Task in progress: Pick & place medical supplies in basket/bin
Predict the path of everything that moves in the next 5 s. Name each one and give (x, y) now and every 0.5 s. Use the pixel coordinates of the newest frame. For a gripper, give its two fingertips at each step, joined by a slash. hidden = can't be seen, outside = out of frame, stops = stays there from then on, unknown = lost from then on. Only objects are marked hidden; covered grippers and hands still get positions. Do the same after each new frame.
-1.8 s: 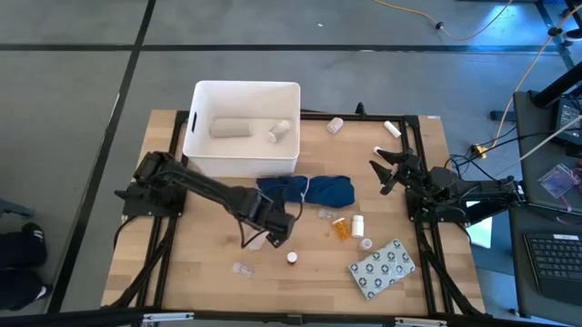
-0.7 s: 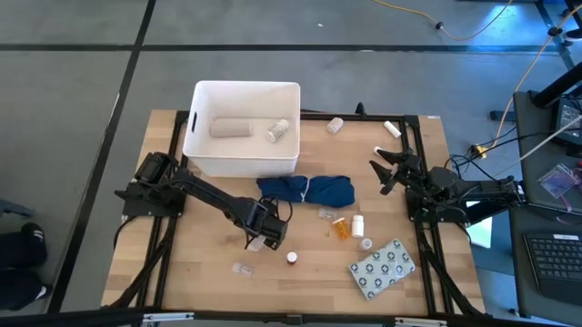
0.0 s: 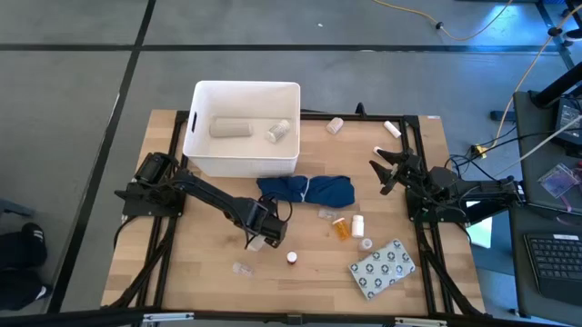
clear bottle with white cap: (257, 241) (254, 240) (257, 235) (271, 198) (252, 116) hidden hidden hidden hidden hidden hidden
robot's left gripper: (256, 222)/(271, 233) (255, 226)/(269, 237) (255, 235)/(263, 243) (278, 204)/(281, 212) (241, 109)/(246, 117) (230, 112)/(231, 120) (223, 128)/(223, 135) (225, 123)/(225, 132) stops

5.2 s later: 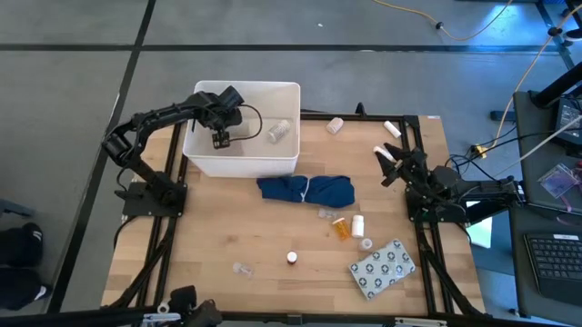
short translucent jar with white lid: (335, 125) (335, 125) (335, 125) (335, 125) hidden hidden hidden hidden (321, 91) (320, 130) (324, 150)
robot's left gripper: (220, 120)/(222, 134) (227, 105)/(236, 117) (222, 95)/(233, 105) (222, 95)/(233, 105) (219, 103)/(229, 113) (218, 104)/(229, 114) (218, 104)/(229, 114) (227, 107)/(236, 116) (253, 112)/(257, 124) (291, 135)/(290, 151) (318, 166)/(314, 184)
robot's right gripper: (376, 151)/(384, 143) (387, 142)/(392, 136) (381, 137)/(389, 128) (349, 133)/(357, 119) (338, 137)/(337, 123) (339, 134)/(334, 122) (342, 134)/(341, 127) (333, 130)/(334, 123) (324, 91)/(328, 84) (313, 138)/(312, 127) (333, 172)/(330, 161)

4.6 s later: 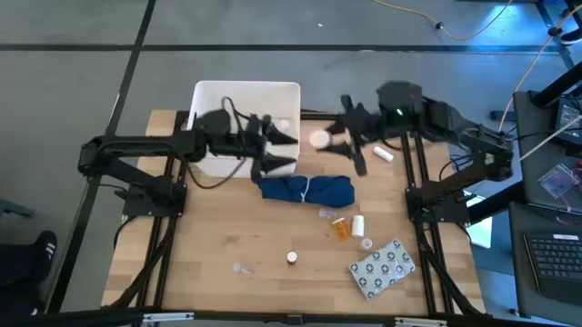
short translucent jar with white lid: (320, 140) (325, 153) (330, 166) (326, 167) (323, 168) (322, 168) (298, 151) (273, 141) (248, 133) (232, 128) (227, 130)
robot's left gripper: (299, 143)/(297, 161) (321, 166)/(318, 183) (322, 163)/(323, 181) (322, 163)/(323, 181) (322, 168)/(323, 178) (322, 169)/(322, 177) (304, 154)/(305, 160) (237, 133)/(240, 138) (224, 136)/(226, 142) (222, 126)/(224, 132) (217, 136)/(218, 142)
robot's right gripper: (317, 150)/(315, 139) (330, 175)/(328, 165) (324, 173)/(323, 163) (317, 177)/(316, 167) (317, 176)/(316, 166) (318, 178)/(316, 166) (336, 162)/(338, 136) (338, 141)/(351, 119) (325, 135)/(340, 117) stops

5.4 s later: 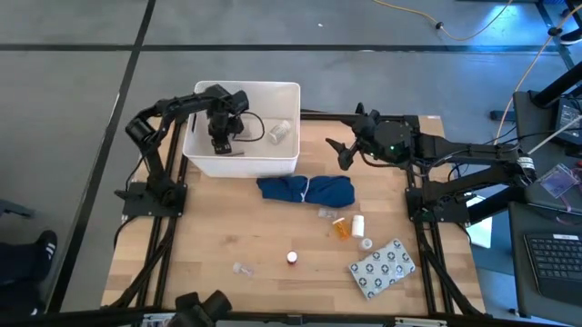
robot's left gripper: (216, 143)/(218, 148) (215, 142)/(218, 149) (214, 141)/(218, 149) (214, 139)/(218, 149) (212, 131)/(218, 142) (230, 98)/(239, 108) (240, 102)/(247, 113) (246, 118)/(252, 132) (248, 123)/(253, 137) stops
robot's right gripper: (326, 139)/(341, 121) (328, 142)/(342, 124) (331, 145)/(345, 127) (330, 156)/(341, 138) (342, 146)/(358, 132) (353, 158)/(367, 141) (370, 147)/(385, 134) (372, 151)/(383, 139) (374, 158)/(382, 148) (376, 158)/(380, 153) (371, 155)/(372, 153)

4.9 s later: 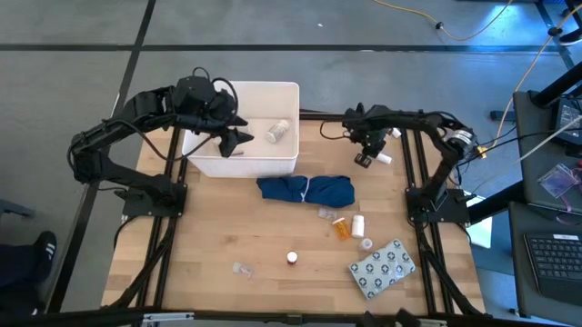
slim white bottle: (381, 157) (353, 148) (342, 151) (332, 154) (323, 157) (325, 156) (324, 154) (272, 139) (236, 128) (226, 136) (227, 137)
robot's left gripper: (248, 124)/(253, 137) (285, 131)/(289, 145) (335, 161)/(334, 179) (334, 158)/(337, 175) (333, 158)/(335, 173) (328, 157)/(329, 166) (325, 159)/(326, 162) (277, 144)/(278, 147) (223, 133)/(224, 136) (216, 144)/(217, 146) (224, 153)/(225, 155)
robot's right gripper: (374, 156)/(376, 154) (348, 143)/(349, 142) (354, 134)/(353, 132) (335, 144)/(334, 141) (324, 153)/(323, 151) (326, 152)/(325, 150) (326, 153)/(325, 150) (328, 146)/(329, 133) (330, 136)/(333, 124) stops

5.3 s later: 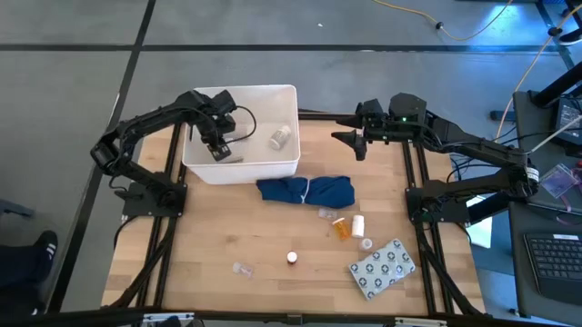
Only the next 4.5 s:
slim white bottle: (227, 138) hidden hidden hidden hidden hidden (220, 161) stops
robot's left gripper: (218, 148)/(219, 150) (215, 146)/(215, 149) (214, 157)/(215, 159) (215, 154)/(218, 160) (210, 144)/(213, 151) (238, 107)/(243, 114) (249, 107)/(253, 114) (251, 110)/(255, 118) stops
robot's right gripper: (331, 133)/(336, 122) (332, 134)/(336, 123) (338, 129)/(346, 118) (340, 129)/(349, 119) (350, 120)/(362, 112) (370, 114)/(383, 110) (378, 122)/(391, 118) (380, 130)/(391, 126) (386, 128)/(391, 126) (386, 128)/(387, 128)

